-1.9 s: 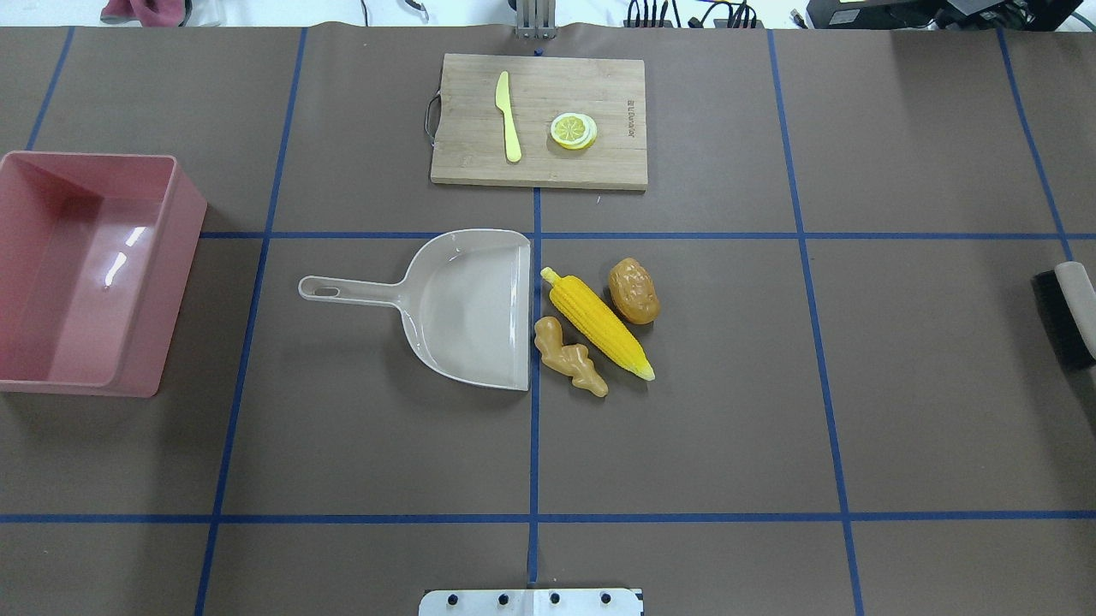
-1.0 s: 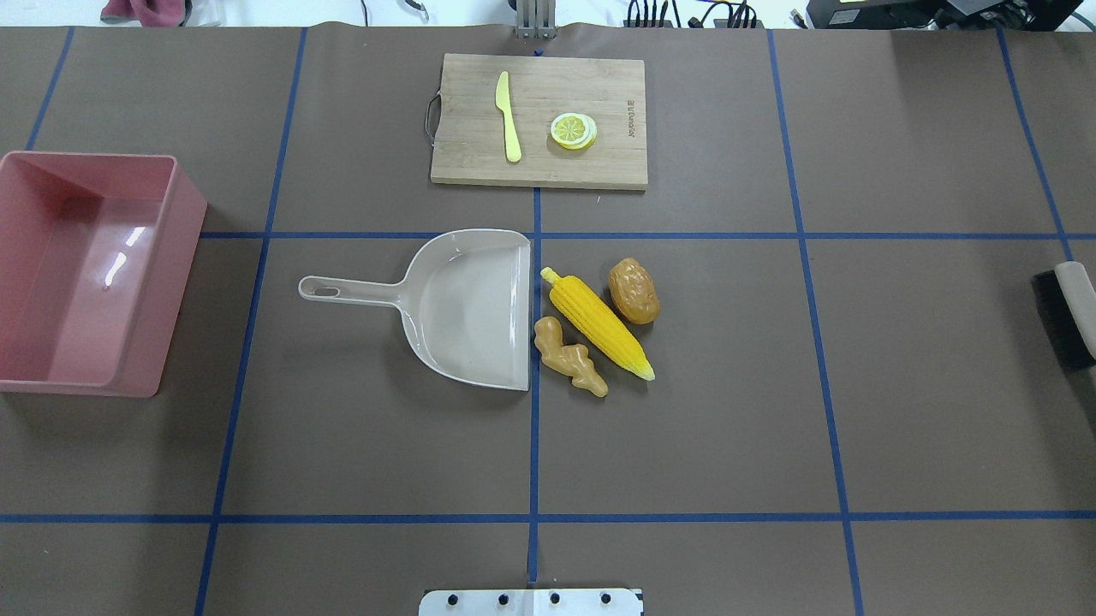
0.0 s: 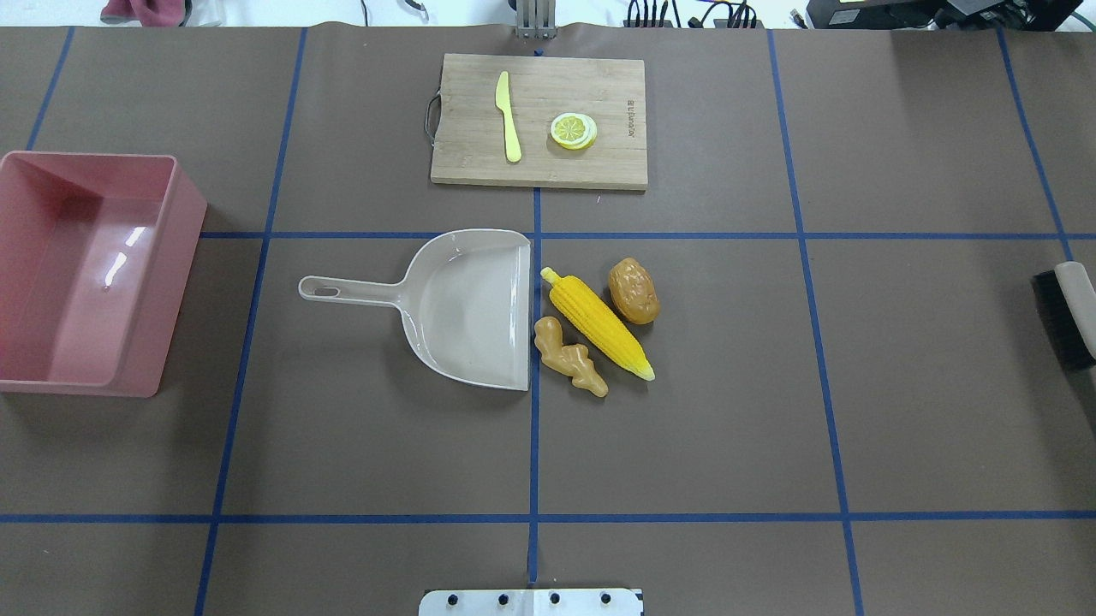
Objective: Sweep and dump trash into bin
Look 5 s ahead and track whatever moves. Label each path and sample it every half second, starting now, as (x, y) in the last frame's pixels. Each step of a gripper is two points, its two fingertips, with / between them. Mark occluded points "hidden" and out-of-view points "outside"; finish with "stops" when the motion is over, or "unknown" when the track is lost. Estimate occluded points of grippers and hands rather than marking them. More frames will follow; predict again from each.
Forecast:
white hand brush with black bristles: (1079, 332) (1079, 332) (1079, 332) (1079, 332) (1079, 332) (1079, 332) (1079, 332) (1073, 338) (993, 337) (893, 335) (793, 334)
robot's left gripper: outside outside outside/(33, 251) (185, 191)/(212, 240) (244, 199)/(265, 253) (316, 226)/(324, 289) (351, 246)/(345, 312) (366, 251)/(361, 313) (368, 258)/(366, 317) (375, 264)/(374, 322) (389, 273)/(388, 330)
robot's right gripper: outside outside outside outside (1094, 394)/outside (1094, 405)/outside outside outside (1076, 421)/(1093, 417) (973, 400)/(991, 395) (810, 420)/(829, 415)

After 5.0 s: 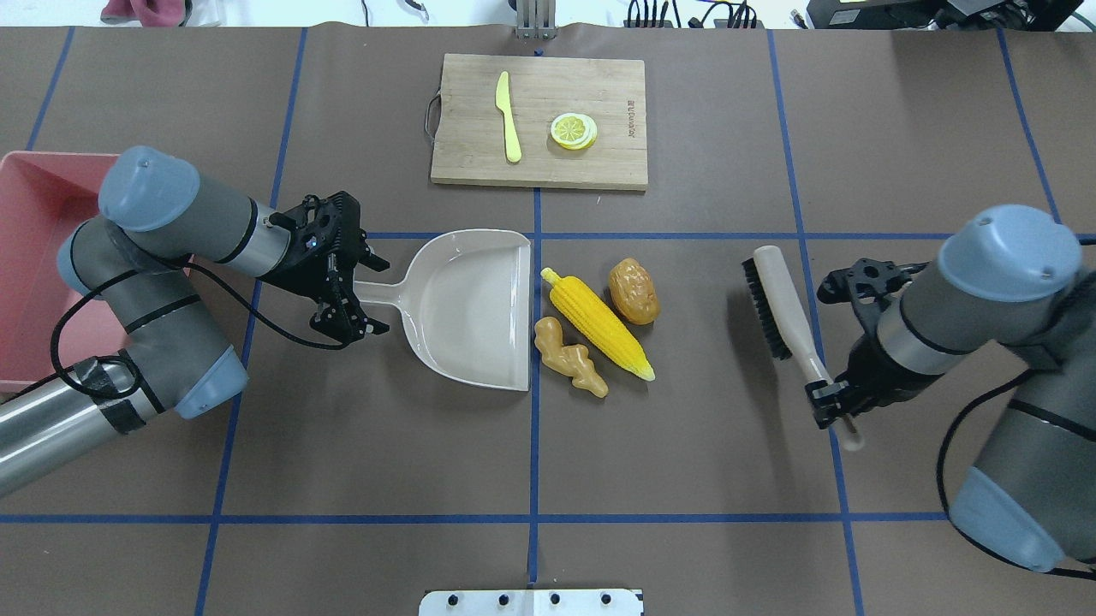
white hand brush with black bristles: (795, 334) (702, 335) (689, 338) (648, 350) (593, 348) (555, 348) (520, 348) (495, 346) (493, 323) (515, 314) (563, 323)
yellow corn cob: (598, 323) (598, 323) (597, 324) (585, 332) (543, 338) (510, 341) (478, 346) (461, 349) (459, 343) (461, 341) (469, 341)
brown potato: (634, 291) (634, 291) (632, 291) (604, 291) (550, 280) (509, 276) (478, 280) (455, 282) (455, 282) (452, 282) (446, 281)
tan ginger root: (569, 358) (569, 358) (568, 358) (562, 364) (534, 373) (509, 379) (483, 383) (471, 383) (476, 380) (480, 376) (488, 373)
robot's left gripper: (389, 273)/(388, 330) (391, 274)/(390, 331) (385, 277)/(385, 334) (384, 276)/(384, 333) (383, 272)/(384, 330) (384, 271)/(385, 328) (384, 273)/(385, 330) (384, 275)/(385, 331) (388, 276)/(387, 334) (383, 281)/(379, 340) (389, 297)/(384, 354)
robot's right gripper: (813, 420)/(832, 415) (712, 420)/(732, 415) (701, 421)/(721, 417) (650, 437)/(670, 434) (591, 435)/(611, 432) (546, 435)/(567, 432) (507, 434)/(527, 431) (488, 434)/(510, 431) (487, 411)/(509, 409) (499, 400)/(522, 398) (560, 406)/(583, 406)

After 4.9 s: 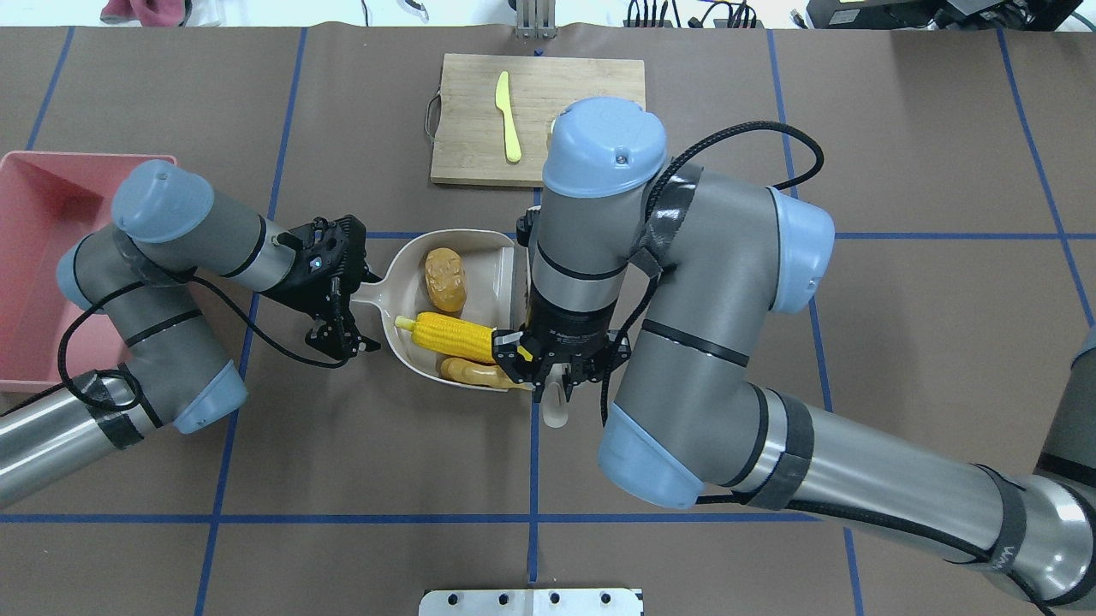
white dustpan: (426, 306) (431, 309) (432, 311) (433, 311) (434, 311) (435, 309) (430, 301) (424, 293) (361, 258) (282, 217) (169, 201)
white hand brush with black bristles: (548, 310) (597, 354) (591, 379) (567, 395) (519, 385) (519, 366) (589, 316) (660, 267) (793, 285) (942, 321) (1035, 347)
yellow corn cob: (466, 341) (477, 342) (481, 343) (482, 344) (479, 345) (478, 341) (474, 330) (470, 319) (409, 287) (332, 250) (230, 235)
brown potato: (445, 281) (448, 282) (448, 285) (446, 287) (446, 287) (445, 283) (439, 273) (433, 264) (367, 231) (286, 192) (181, 178)
tan ginger root: (485, 373) (495, 375) (502, 374) (498, 374) (474, 378) (471, 374) (464, 365) (457, 356) (396, 325) (321, 288) (222, 273)
robot's left gripper: (385, 291)/(379, 348) (398, 303)/(392, 360) (399, 304)/(393, 358) (399, 321)/(398, 341) (399, 319)/(398, 339) (403, 315)/(400, 336) (396, 308)/(394, 329) (389, 300)/(387, 321) (345, 280)/(344, 303) (248, 234)/(249, 258) (121, 220)/(123, 245)
robot's right gripper: (537, 398)/(560, 398) (587, 439)/(610, 440) (572, 478)/(595, 479) (547, 481)/(570, 482) (499, 469)/(522, 471) (473, 455)/(497, 458) (502, 387)/(526, 393) (630, 346)/(653, 351) (793, 370)/(814, 370) (961, 408)/(982, 406) (1065, 442)/(1084, 440)

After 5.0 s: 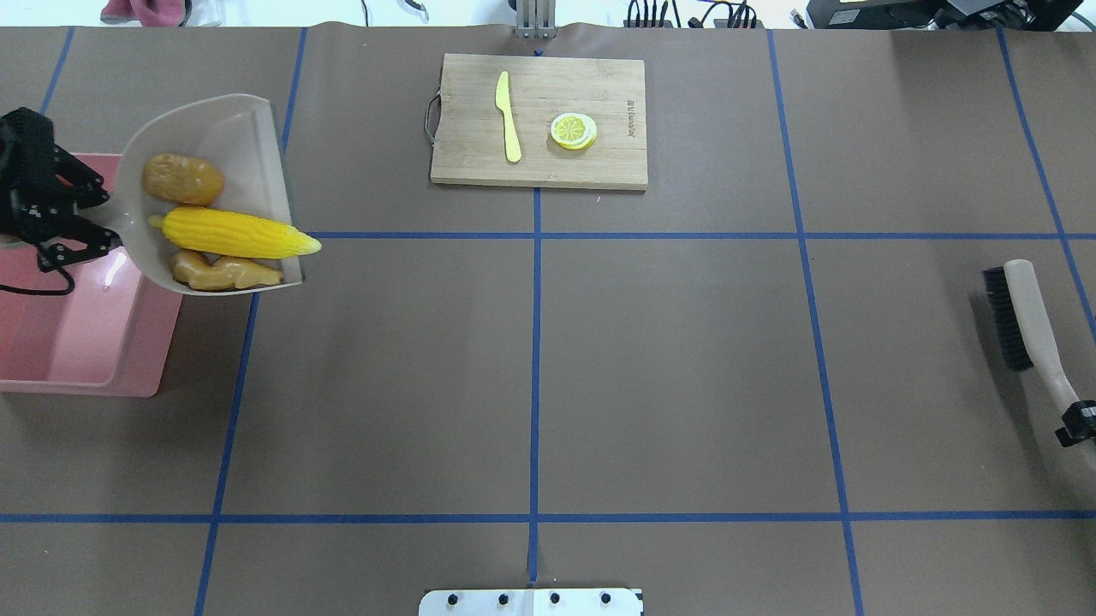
white dustpan: (171, 200) (55, 219) (8, 233) (8, 202) (15, 155) (17, 145) (15, 117) (14, 98) (14, 101) (28, 113) (131, 141)
yellow corn cob: (233, 234) (92, 259) (15, 284) (8, 260) (49, 252) (58, 257) (63, 260) (83, 264) (94, 263) stops
brown potato: (183, 178) (52, 200) hidden hidden (149, 233) (151, 214) stops
tan ginger root: (224, 272) (86, 298) (10, 317) (3, 291) (2, 265) (0, 263) (0, 247) (60, 298) (99, 346) (106, 358) (106, 358)
robot's left gripper: (124, 220)/(125, 245) outside outside outside outside outside outside outside outside outside (68, 106)/(64, 133)
robot's right gripper: (1064, 442)/(1083, 440) (1086, 451)/outside (1080, 444)/outside (1075, 430)/outside (1085, 412)/outside outside outside outside outside stops

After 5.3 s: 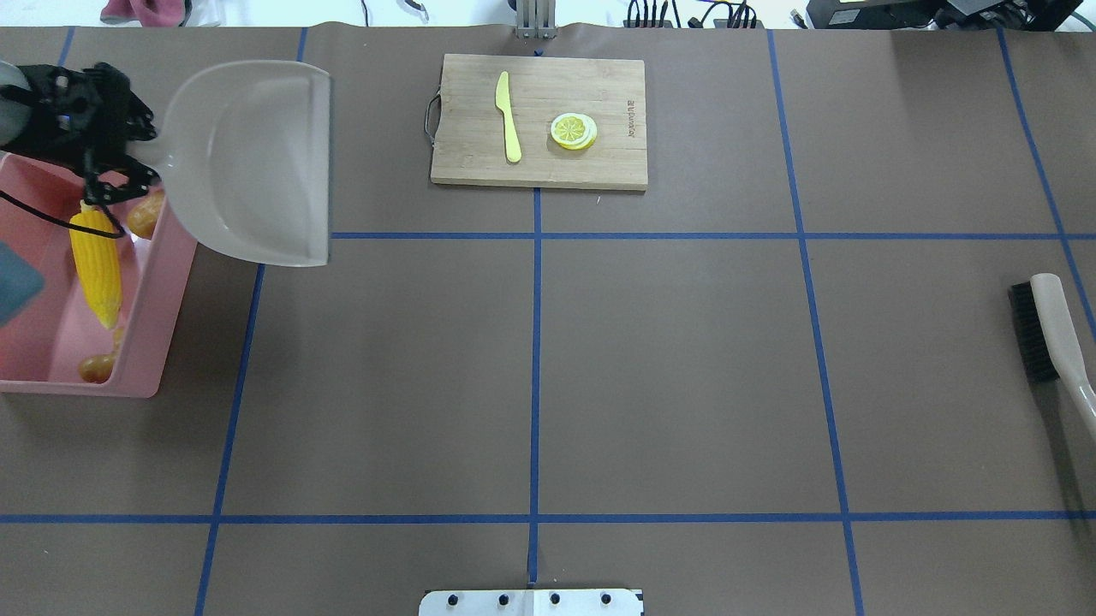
white dustpan: (219, 161) (343, 251) (410, 321) (431, 320) (426, 319) (432, 331) (438, 343) stops
robot's left gripper: (181, 157)/(179, 182) (332, 287)/(329, 309) (388, 323)/(384, 345) (387, 313)/(386, 334) (383, 324)/(383, 345) (389, 336)/(389, 358) (392, 342)/(391, 364) (394, 347)/(392, 369) (394, 346)/(393, 368) (394, 320)/(389, 380) (351, 258)/(351, 323)

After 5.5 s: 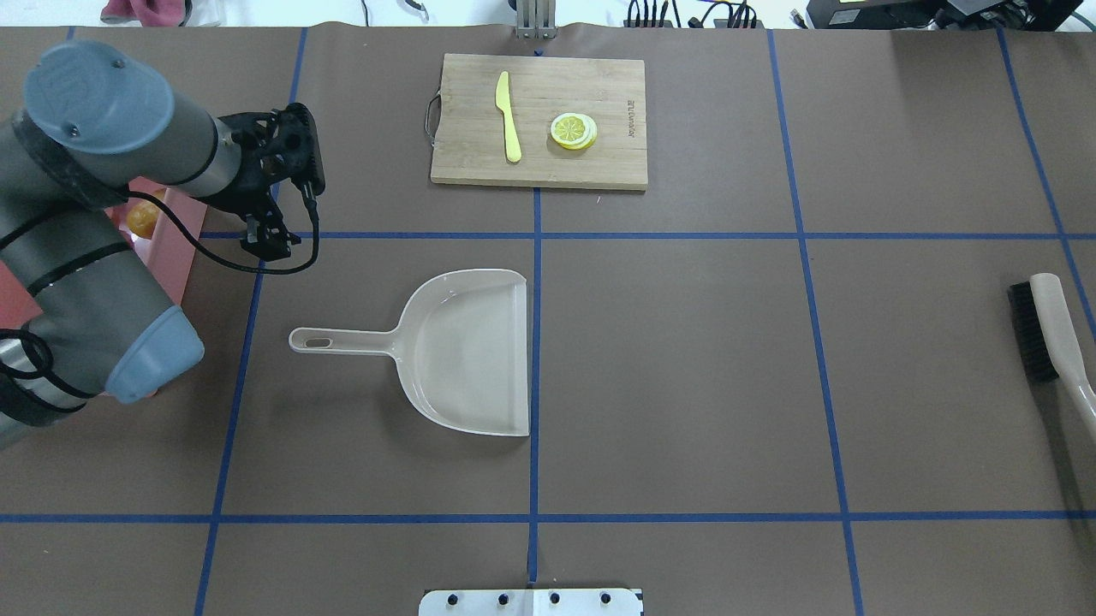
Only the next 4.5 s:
robot's left gripper: (262, 157)/(282, 223) (167, 145)/(209, 196) outside/(34, 225) outside outside outside stops

